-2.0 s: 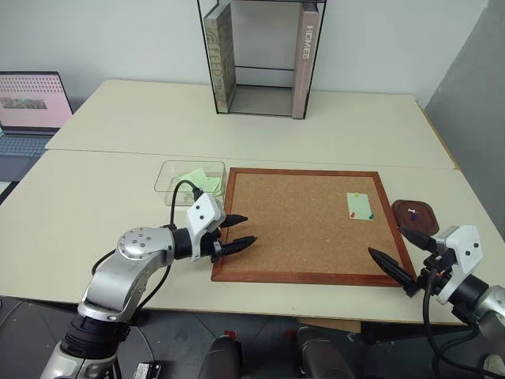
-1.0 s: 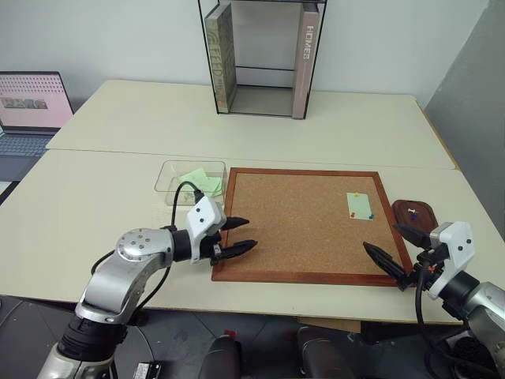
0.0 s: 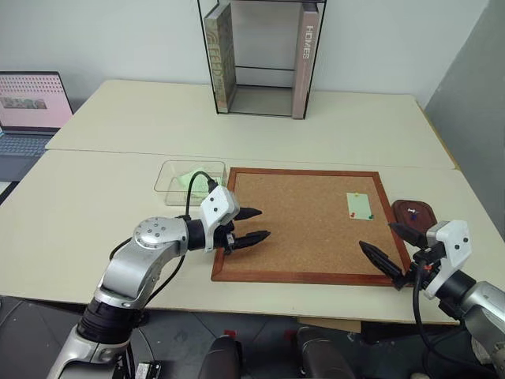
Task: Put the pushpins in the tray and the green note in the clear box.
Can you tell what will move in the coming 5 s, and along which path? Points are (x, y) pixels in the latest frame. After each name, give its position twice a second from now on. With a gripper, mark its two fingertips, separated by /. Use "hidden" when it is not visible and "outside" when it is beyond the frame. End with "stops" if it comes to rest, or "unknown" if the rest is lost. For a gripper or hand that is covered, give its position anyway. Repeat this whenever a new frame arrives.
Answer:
left gripper: (263, 212)/(271, 233) (284, 213)/(290, 228) (302, 217)/(305, 224) (312, 222)/(314, 225) (312, 227)/(315, 229) stops
right gripper: (359, 241)/(388, 223) (352, 231)/(382, 215) (346, 219)/(376, 205) (345, 204)/(374, 192) (345, 197)/(369, 191) (347, 193)/(363, 189) (350, 185)/(358, 183) (355, 180)/(359, 179) (377, 194)/(385, 193) (400, 208)/(411, 206) (402, 215)/(421, 212)

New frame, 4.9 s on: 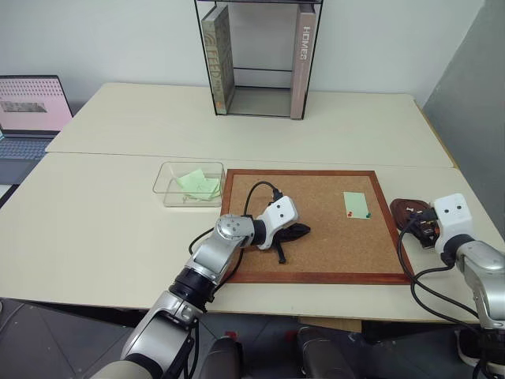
green pushpin: (368, 215) (368, 215) (368, 215) (368, 215) hidden hidden hidden hidden hidden hidden (408, 221)
right gripper: (411, 216)/(428, 213) (367, 212)/(392, 205) (360, 214)/(380, 212) (365, 214)/(371, 212) (365, 211)/(369, 209) (383, 200)/(387, 198) (403, 202)/(407, 200) (411, 216)/(417, 213) (402, 198)/(421, 194) (363, 204)/(384, 199) (343, 211)/(358, 207)

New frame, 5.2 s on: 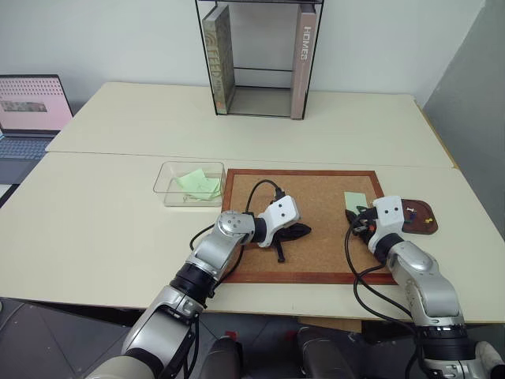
green paper note: (357, 205) (357, 205) hidden (338, 192) (328, 191) (319, 189) (319, 193) (319, 198) (327, 202) (325, 201) (310, 186)
left gripper: (309, 227)/(312, 230) (309, 227)/(312, 230) (310, 222)/(313, 227) (312, 197)/(318, 213) (314, 190)/(324, 204) (317, 183)/(330, 195) (318, 192)/(324, 198) (317, 200)/(320, 204) (323, 206)/(325, 207) (320, 205)/(322, 207) (307, 189)/(309, 191)
right gripper: (346, 210)/(357, 207) (346, 206)/(351, 205) (344, 190)/(347, 187) (335, 184)/(338, 181) (326, 183)/(329, 180) (316, 182)/(320, 178) (340, 189)/(343, 186) (371, 198)/(374, 195) (404, 209)/(407, 206) (406, 213)/(417, 207) (381, 209)/(403, 195)

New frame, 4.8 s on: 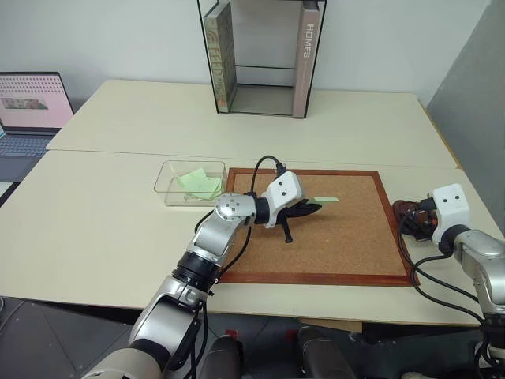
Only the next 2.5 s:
green paper note: (325, 201) (288, 164) (222, 136) (181, 161) (190, 168) (199, 174)
left gripper: (320, 205)/(322, 207) (287, 166)/(289, 168) (224, 138)/(228, 140) (182, 163)/(185, 165) (179, 163)/(194, 170) (176, 164)/(203, 176)
right gripper: (399, 215)/(420, 205) (352, 200)/(377, 181) (298, 195)/(321, 167) (267, 197)/(286, 170) (266, 204)/(283, 175) (265, 211)/(280, 181)

